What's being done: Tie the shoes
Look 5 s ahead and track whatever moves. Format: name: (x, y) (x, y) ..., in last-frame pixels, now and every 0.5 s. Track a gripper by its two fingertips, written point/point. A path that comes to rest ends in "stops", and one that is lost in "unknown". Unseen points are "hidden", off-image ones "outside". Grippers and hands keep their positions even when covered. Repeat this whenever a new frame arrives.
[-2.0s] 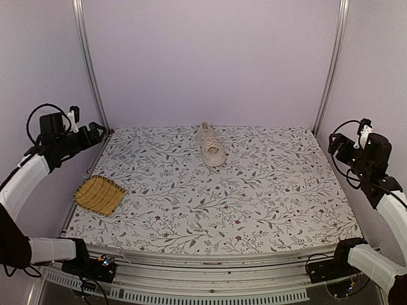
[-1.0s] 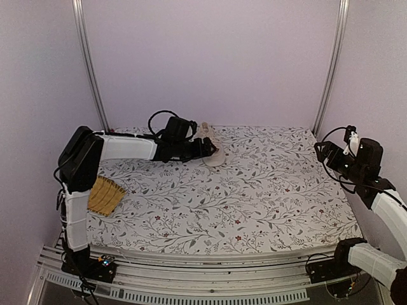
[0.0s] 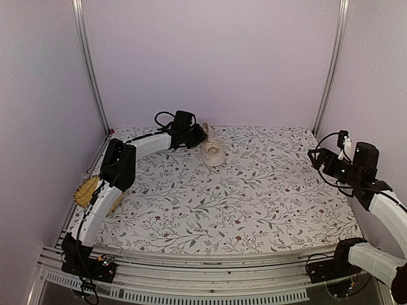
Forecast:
cream lace-up sneaker: (211, 146) (211, 146) (211, 147) (211, 147) (211, 147) (210, 146) (215, 149) (215, 177) (222, 208) (224, 216) (224, 216)
robot's left gripper: (202, 138)/(205, 136) (205, 146)/(205, 146) (197, 155)/(207, 151) (148, 162)/(164, 155) (131, 160)/(147, 151) (116, 156)/(132, 146) (111, 158)/(128, 148) (116, 163)/(133, 155) (142, 175)/(159, 170) (169, 182)/(184, 180) (199, 185)/(211, 183)
robot's right gripper: (309, 152)/(325, 160) (308, 154)/(324, 161) (268, 154)/(283, 162) (230, 152)/(241, 167) (218, 148)/(225, 168) (211, 152)/(215, 168) (218, 162)/(220, 169) (232, 185)/(237, 190) (250, 218)/(256, 220) (258, 194)/(278, 196) (257, 224)/(271, 230)

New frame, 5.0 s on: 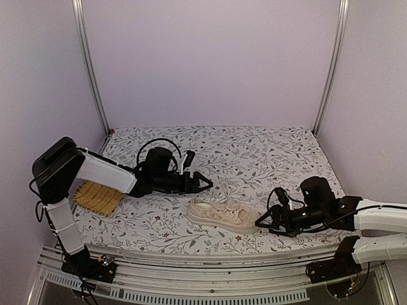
cream lace-up sneaker: (224, 216) (223, 218) (224, 225) stops
robot's left gripper: (200, 187)/(213, 185) (210, 209)/(220, 209) (216, 210)/(226, 209) (197, 196)/(213, 195) (191, 205)/(207, 204) (193, 210)/(208, 209) (184, 207)/(199, 206) (187, 210)/(199, 204) (192, 200)/(209, 193) (162, 201)/(182, 194) (148, 192)/(167, 184)
robot's right gripper: (256, 224)/(269, 231) (241, 220)/(257, 227) (235, 194)/(253, 197) (227, 196)/(241, 198) (222, 203)/(231, 204) (226, 208)/(227, 208) (203, 202)/(205, 202) (202, 183)/(220, 181) (220, 177)/(235, 176) (220, 187)/(230, 186) (224, 187)/(225, 187)

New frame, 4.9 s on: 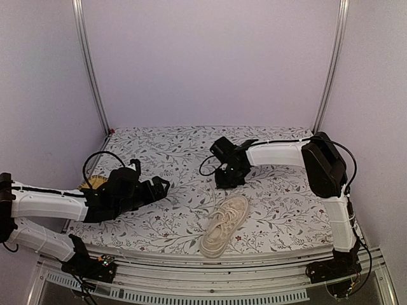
robot's left gripper: (149, 192)/(169, 184) (165, 186)/(183, 181) (207, 192)/(221, 192) (210, 197)/(219, 198) (210, 197)/(210, 197) (203, 178)/(203, 178) (208, 176)/(208, 176) (217, 177)/(217, 177) (219, 172)/(219, 172) (219, 175)/(219, 175) (217, 182)/(224, 187)
robot's right gripper: (224, 187)/(225, 187) (248, 164)/(249, 164) (289, 194)/(290, 194) (286, 208)/(287, 208) (278, 216)/(279, 216) (247, 215)/(247, 215) (245, 200)/(246, 200) (257, 190)/(276, 194) (235, 161)/(247, 173) (224, 157)/(229, 166) (225, 157)/(225, 158)

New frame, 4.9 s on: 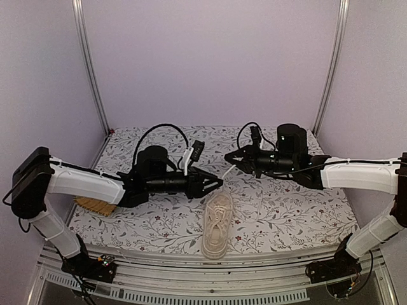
robot's left gripper: (217, 179)/(222, 183) (217, 188)/(225, 194) (222, 190)/(222, 190) (216, 194)/(216, 194) (212, 193)/(212, 193) (212, 194)/(212, 194) (212, 194)/(212, 194) (214, 195)/(214, 195) (223, 193)/(224, 193) stops
robot's right gripper: (225, 158)/(225, 159) (224, 148)/(225, 149) (224, 143)/(225, 144) (211, 147)/(216, 150) (236, 169)/(254, 172) (258, 203)/(269, 204) (255, 207)/(259, 208) (257, 200)/(258, 201) (235, 159)/(236, 159) (226, 144)/(226, 144) (224, 142)/(225, 143)

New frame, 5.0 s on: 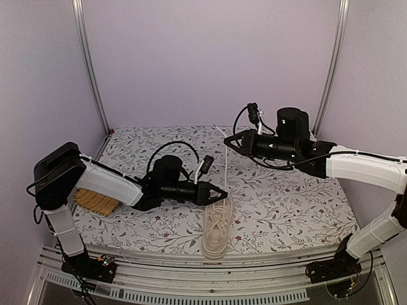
robot's left gripper: (224, 195)/(226, 195) (226, 195)/(226, 195) (220, 200)/(220, 200) (217, 197)/(217, 197) stops
robot's right gripper: (224, 142)/(225, 142) (219, 145)/(219, 145) (199, 157)/(201, 157) (219, 156)/(233, 156) (229, 197)/(239, 189) (216, 198)/(225, 188) (214, 191)/(215, 190) (230, 183)/(231, 182) (240, 183)/(240, 182) (236, 209)/(243, 205) (229, 204)/(230, 204)

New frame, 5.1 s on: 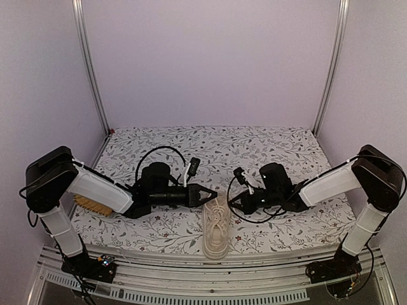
robot's left gripper: (216, 194)/(216, 194) (215, 194)/(215, 194) (215, 195)/(215, 195) (214, 196)/(214, 196) (213, 196)/(213, 196) (213, 195)/(213, 195) (213, 194)/(213, 194) (213, 190)/(213, 190) (214, 186)/(214, 186) (214, 187)/(215, 186) (204, 194)/(214, 192)
robot's right gripper: (229, 204)/(230, 203) (223, 195)/(223, 194) (211, 197)/(211, 196) (210, 199)/(211, 198) (211, 208)/(211, 208) (207, 208)/(207, 207) (201, 208)/(201, 207) (197, 202)/(197, 201) (201, 193)/(201, 192) (200, 196)/(200, 196) (202, 196)/(203, 195)

